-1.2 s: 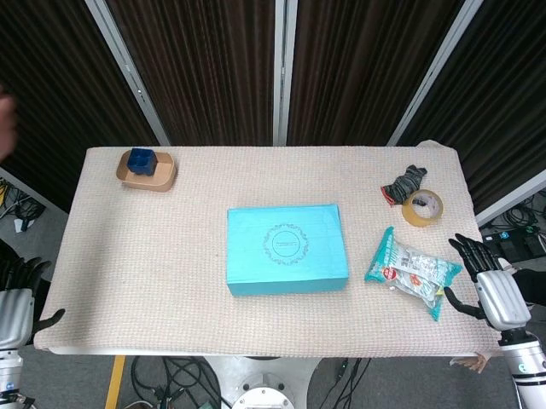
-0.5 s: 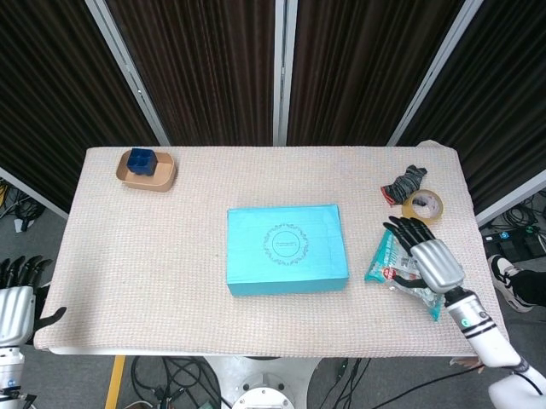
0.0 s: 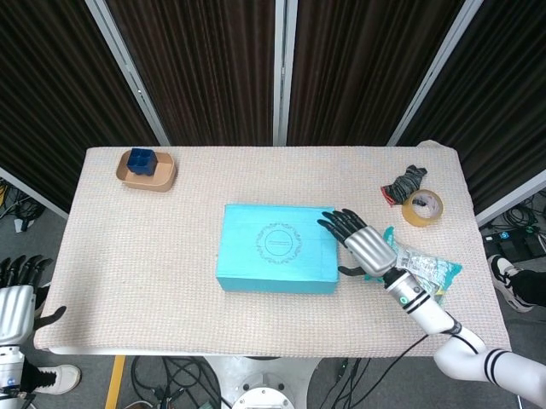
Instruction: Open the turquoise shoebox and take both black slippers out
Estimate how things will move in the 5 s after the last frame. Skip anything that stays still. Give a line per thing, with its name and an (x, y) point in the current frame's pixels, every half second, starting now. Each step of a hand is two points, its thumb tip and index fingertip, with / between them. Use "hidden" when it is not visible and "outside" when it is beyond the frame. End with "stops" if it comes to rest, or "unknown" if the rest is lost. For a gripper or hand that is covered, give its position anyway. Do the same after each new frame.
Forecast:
turquoise shoebox: (277, 249) (260, 247) (260, 247) (255, 245) (258, 244) (296, 207) (312, 211) (311, 218) stops
black slipper: hidden hidden hidden hidden (261, 264) (277, 247) (287, 249) (287, 247) (287, 247) (286, 246) (284, 241)
black slipper: hidden hidden hidden hidden hidden (271, 228) (282, 230) (283, 230) (283, 230) (283, 230) (282, 234)
left robot hand: (66, 308)/(52, 260) (72, 308)/(61, 261) (74, 310)/(61, 263) (77, 313)/(65, 266) (78, 314)/(67, 267) (78, 314)/(67, 266) (78, 313)/(66, 266) (77, 314)/(65, 266) stops
right robot hand: (339, 268)/(317, 222) (320, 281)/(295, 239) (317, 271)/(295, 234) (314, 264)/(293, 239) (323, 259)/(304, 223) (359, 196)/(375, 181) (383, 191)/(401, 159) (338, 218)/(342, 174) (284, 243)/(268, 215) (257, 239)/(247, 217) (253, 239)/(240, 212)

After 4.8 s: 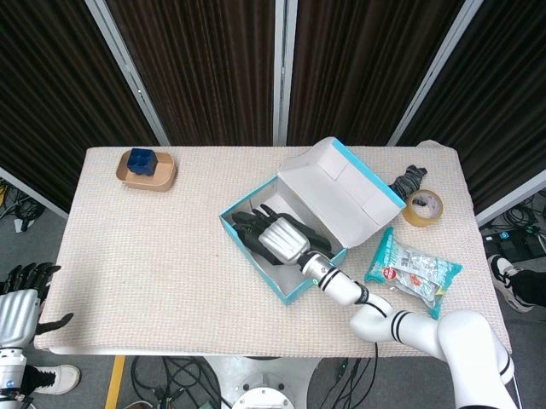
turquoise shoebox: (311, 219) (310, 225) (310, 225) (310, 225) (310, 225) (310, 225) (310, 225) (310, 225) (309, 225) (298, 213) (290, 204)
black slipper: (284, 245) (284, 233) (358, 243) (388, 295) (369, 300) (374, 296) stops
black slipper: (282, 231) (281, 239) (281, 239) (281, 239) (281, 239) (281, 239) (281, 239) (281, 239) (281, 239) (275, 224) (216, 202)
left robot hand: (73, 314)/(61, 268) (73, 314)/(61, 268) (77, 310)/(67, 262) (77, 308)/(67, 261) (76, 308)/(66, 260) (107, 276)/(109, 227) (175, 246)/(191, 200) (231, 247)/(255, 208) (255, 248)/(274, 218) (252, 238)/(264, 211) (195, 229)/(198, 200)
right robot hand: (249, 245)/(234, 218) (258, 230)/(250, 203) (346, 240)/(333, 205) (364, 288)/(347, 254) (362, 287)/(341, 248) (389, 276)/(370, 233) (407, 253)/(393, 201) (415, 251)/(403, 196) (420, 251)/(410, 196) stops

